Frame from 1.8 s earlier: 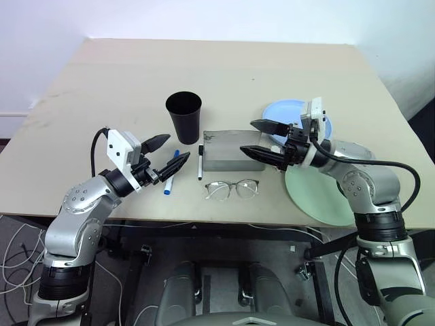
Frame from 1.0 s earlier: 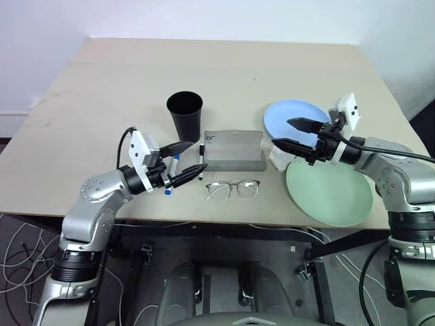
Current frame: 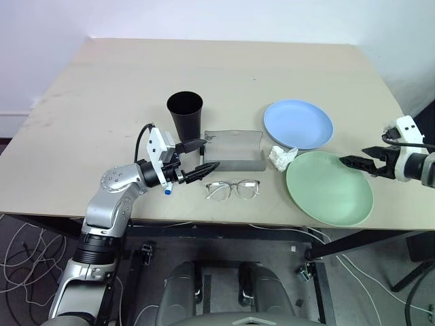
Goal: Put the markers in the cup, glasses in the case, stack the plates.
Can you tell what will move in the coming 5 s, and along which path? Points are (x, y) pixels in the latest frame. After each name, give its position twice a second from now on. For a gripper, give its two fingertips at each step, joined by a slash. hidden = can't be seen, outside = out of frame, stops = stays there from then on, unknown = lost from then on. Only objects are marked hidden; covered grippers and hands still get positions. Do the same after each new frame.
green plate: (330, 189) (332, 188) (335, 178) (339, 121) (320, 103) (302, 115) (294, 116) (292, 119) stops
left gripper: (207, 141)/(220, 162) (210, 141)/(223, 162) (213, 139)/(226, 162) (214, 138)/(227, 160) (212, 139)/(225, 162) (210, 140)/(223, 163) (210, 140)/(223, 162) (208, 140)/(221, 162) (202, 140)/(215, 161) (198, 138)/(212, 160) (198, 137)/(212, 159)
right gripper: (361, 150)/(339, 159) (361, 165)/(350, 167) (366, 167)/(363, 165) (378, 113)/(375, 110) (359, 96)/(356, 99) (336, 105)/(335, 114) (327, 106)/(326, 114) (319, 97)/(308, 101) (299, 115)/(282, 123) (285, 142)/(269, 154) (279, 155)/(269, 161)

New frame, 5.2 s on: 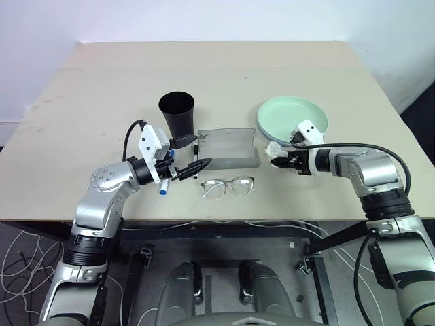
crumpled white tissue: (275, 153) (300, 90) (296, 111) (286, 117) (286, 117) (286, 117) (286, 117) (286, 117) (286, 117) (286, 117) hidden
eyeglasses: (229, 188) (229, 188) (229, 188) (229, 188) (229, 188) (229, 188) (229, 188) (230, 189) (231, 172) (226, 146) (225, 147)
left gripper: (198, 137)/(212, 159) (198, 134)/(213, 156) (197, 137)/(212, 158) (190, 140)/(204, 161) (187, 145)/(200, 166) (183, 149)/(197, 171) (182, 151)/(195, 172) (182, 148)/(196, 170) (183, 147)/(197, 169) (180, 144)/(194, 165) (173, 140)/(190, 161)
right gripper: (276, 158)/(270, 162) (300, 97)/(294, 101) (293, 116)/(287, 120) (285, 88)/(268, 104) (250, 121)/(243, 140) (228, 162)/(228, 181) (221, 181)/(224, 197) (224, 187)/(225, 191) (225, 169)/(226, 173) (219, 143)/(220, 148) (216, 147)/(217, 151)

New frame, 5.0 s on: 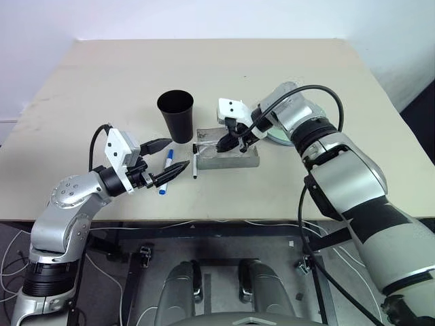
eyeglasses: (225, 147) (228, 155) (228, 156) (229, 163) (229, 163) (229, 163) (228, 165) (222, 173) hidden hidden hidden
gray glasses case: (228, 149) (228, 149) (228, 149) (228, 156) (228, 156) (228, 156) (227, 157) (223, 165) (223, 169) (222, 172) (222, 174)
left gripper: (173, 140)/(190, 161) (171, 144)/(188, 164) (171, 145)/(188, 164) (171, 145)/(188, 164) (171, 142)/(188, 162) (171, 138)/(189, 158) (171, 145)/(188, 165) (168, 146)/(184, 167) (169, 144)/(186, 164) (171, 142)/(188, 162) (157, 146)/(176, 160)
right gripper: (216, 147)/(217, 151) (222, 155)/(223, 159) (221, 155)/(222, 159) (222, 147)/(222, 164) (217, 123)/(213, 132) (231, 111)/(230, 115) (235, 126)/(233, 130) (235, 140)/(232, 144) (225, 150)/(223, 153) (216, 159)/(215, 163) (214, 151)/(214, 155)

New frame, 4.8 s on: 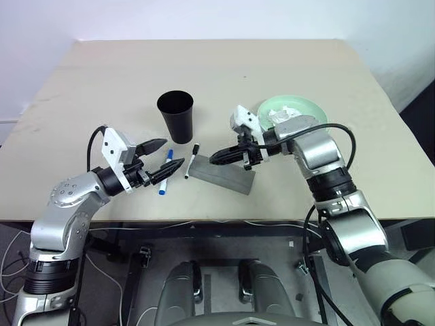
blue-capped marker: (167, 172) (167, 172) (167, 172) (167, 172) (167, 172) (161, 172) (162, 161) (172, 113) (161, 51) (159, 40) (169, 51)
left gripper: (168, 140)/(185, 158) (140, 155)/(162, 163) (144, 158)/(166, 162) (154, 164)/(174, 167) (163, 165)/(173, 167) (161, 165)/(167, 167) (164, 154)/(169, 157) (173, 105)/(180, 110) (159, 41)/(168, 45) (156, 30)/(165, 33) (166, 43)/(174, 44)
right gripper: (209, 158)/(209, 162) (222, 141)/(222, 144) (236, 122)/(235, 134) (242, 119)/(235, 144) (241, 123)/(235, 148) (242, 124)/(235, 150) (240, 124)/(234, 150) (242, 125)/(236, 151) (244, 125)/(237, 150) (246, 125)/(237, 149) (249, 124)/(239, 149)

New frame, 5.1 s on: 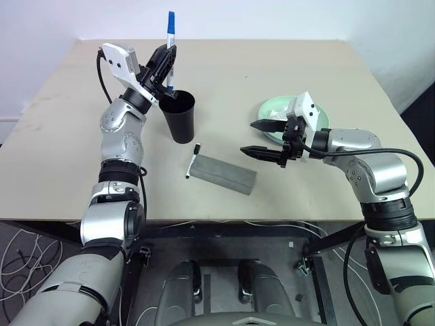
gray glasses case: (222, 174) (222, 174) (222, 174) (222, 174) (222, 174) (222, 174) (226, 173) (230, 174) (233, 174) stops
blue-capped marker: (171, 52) (174, 56) (175, 84) (175, 112) hidden (179, 125) stops
black-capped marker: (192, 160) (192, 160) (192, 160) (192, 160) (192, 160) (192, 160) (196, 160) (198, 160) (198, 160) (192, 160) (185, 123)
left gripper: (168, 44)/(176, 46) (171, 48)/(179, 50) (163, 50)/(179, 55) (154, 53)/(179, 60) (151, 78)/(178, 88) (160, 133)/(184, 142) (173, 158)/(193, 163) (180, 156)/(198, 160) (192, 159)/(200, 161) (189, 159)/(194, 161) (182, 121)/(187, 124)

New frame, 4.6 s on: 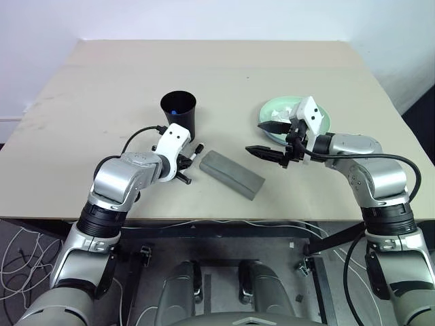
black-capped marker: (191, 160) (183, 114) (175, 69) (169, 36) (179, 48) (179, 62) hidden hidden hidden hidden hidden
left gripper: (188, 158)/(192, 161) (180, 112)/(186, 115) (173, 66)/(179, 69) (166, 36)/(172, 39) (175, 50)/(182, 53) (175, 64)/(182, 66) (172, 65)/(191, 73) (167, 80)/(194, 96) (164, 121)/(183, 144) (165, 142)/(181, 166) (167, 139)/(185, 161)
right gripper: (257, 125)/(245, 147) (255, 127)/(244, 150) (254, 129)/(244, 153) (254, 131)/(244, 156) (256, 132)/(246, 156) (257, 131)/(247, 155) (258, 130)/(247, 154) (260, 131)/(249, 156) (264, 136)/(253, 159) (269, 144)/(259, 168) (267, 135)/(255, 158)

